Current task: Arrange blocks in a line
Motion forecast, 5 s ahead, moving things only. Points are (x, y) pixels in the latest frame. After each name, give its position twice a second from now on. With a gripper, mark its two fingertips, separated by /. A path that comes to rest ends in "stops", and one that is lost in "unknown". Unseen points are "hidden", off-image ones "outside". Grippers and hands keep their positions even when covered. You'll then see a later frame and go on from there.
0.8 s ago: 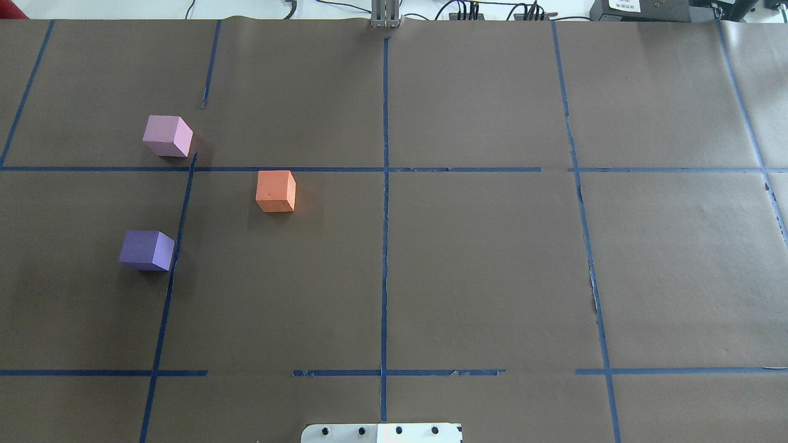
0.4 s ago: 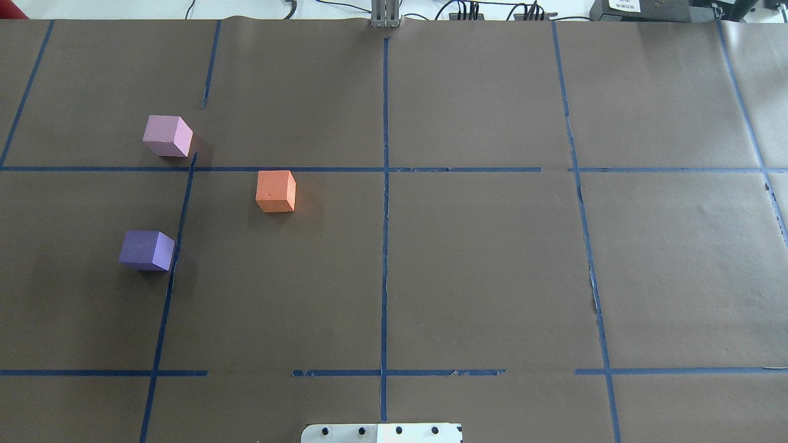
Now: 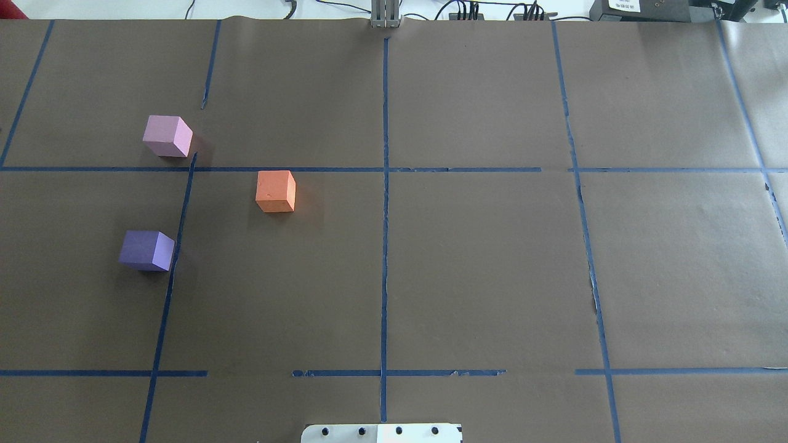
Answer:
orange cube: (276, 191) (276, 191) (276, 191) (277, 192) (276, 194) (221, 183) (150, 183) (153, 189) stops
robot's left gripper: outside (182, 138)/(223, 140) (253, 165)/(297, 163) (257, 184)/(301, 183) (256, 194)/(294, 193) (205, 181)/(230, 181) (139, 179)/(165, 182) (124, 174)/(169, 179) (8, 104)/(58, 114) outside outside

